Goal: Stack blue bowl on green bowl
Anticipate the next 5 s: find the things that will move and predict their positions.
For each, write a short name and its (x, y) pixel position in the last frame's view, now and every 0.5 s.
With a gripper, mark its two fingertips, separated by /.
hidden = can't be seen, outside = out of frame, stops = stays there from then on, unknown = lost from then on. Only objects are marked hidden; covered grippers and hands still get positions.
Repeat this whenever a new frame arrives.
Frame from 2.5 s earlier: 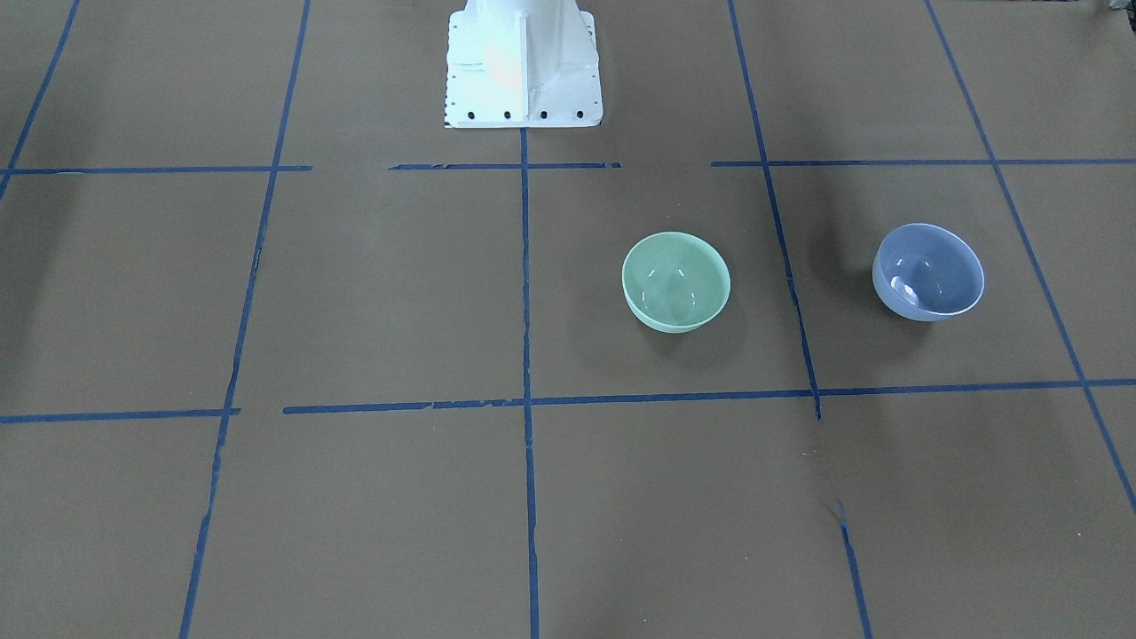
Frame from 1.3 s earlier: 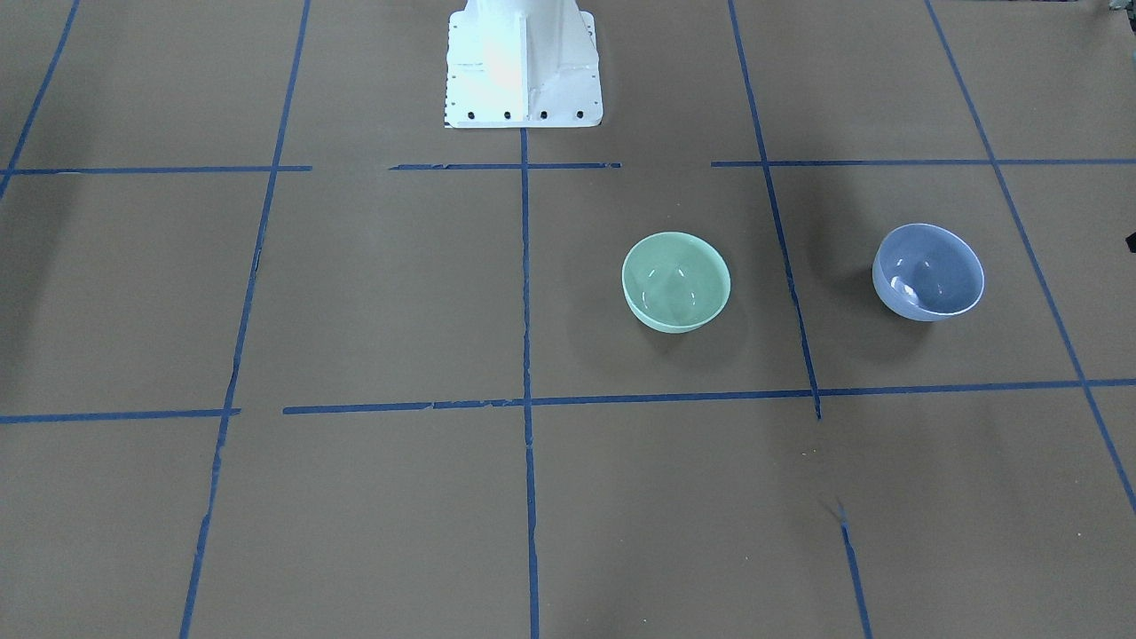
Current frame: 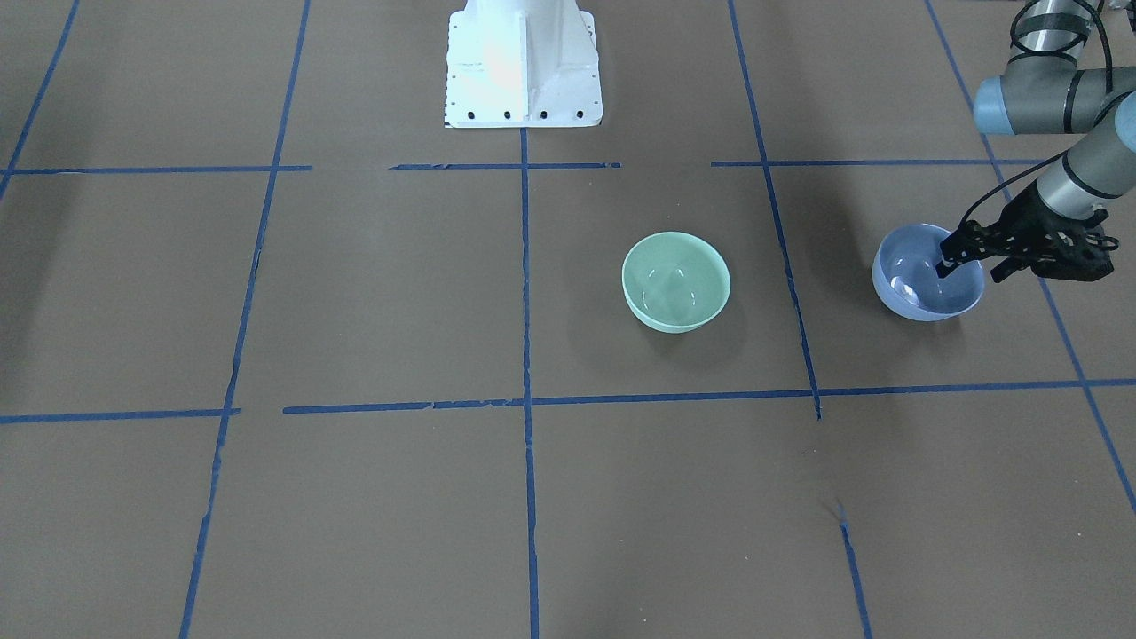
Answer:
blue bowl: (928, 273) (937, 248) (945, 222) (934, 200) (853, 187) (791, 195) (746, 222) (702, 249) (689, 258) (687, 262) (682, 269)
robot's left gripper: (988, 277)/(936, 272) (962, 278)/(950, 276) (950, 248)/(948, 248) (1013, 207)/(1011, 207) (951, 183)/(948, 183) (787, 204)/(785, 204) (748, 245)/(746, 245) (732, 257)/(730, 257) (732, 255)/(730, 255) (739, 254)/(721, 254) (759, 248)/(705, 246)

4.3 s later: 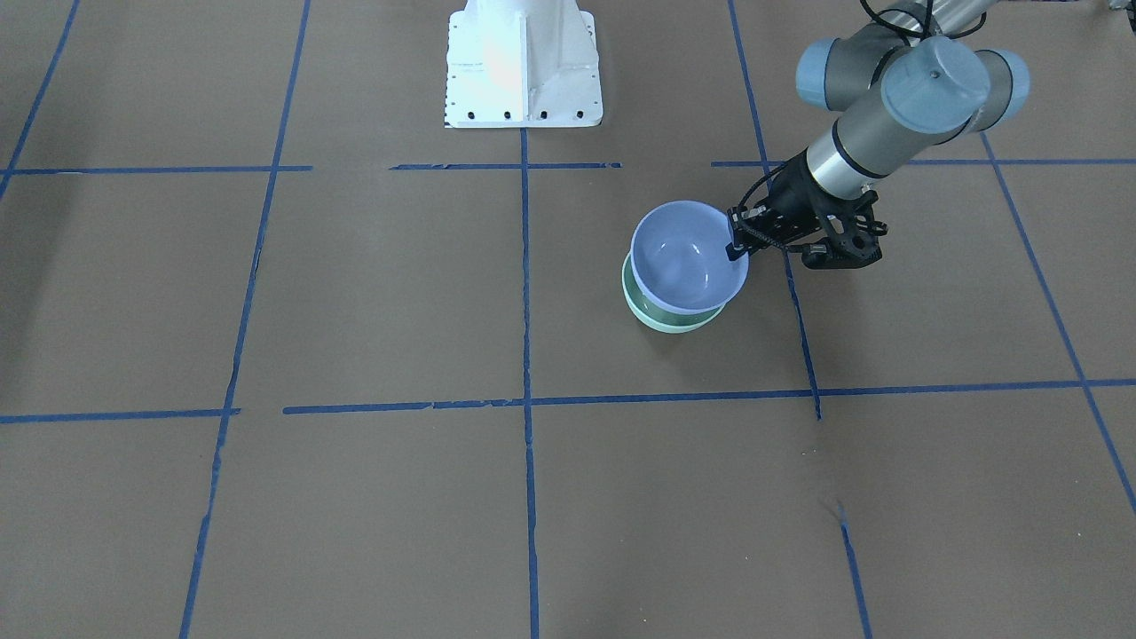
robot's left gripper: (733, 255)/(728, 255) (756, 251)/(710, 250) (779, 253)/(722, 247) (926, 284)/(859, 266) (1107, 288)/(1031, 274) outside outside outside outside stops

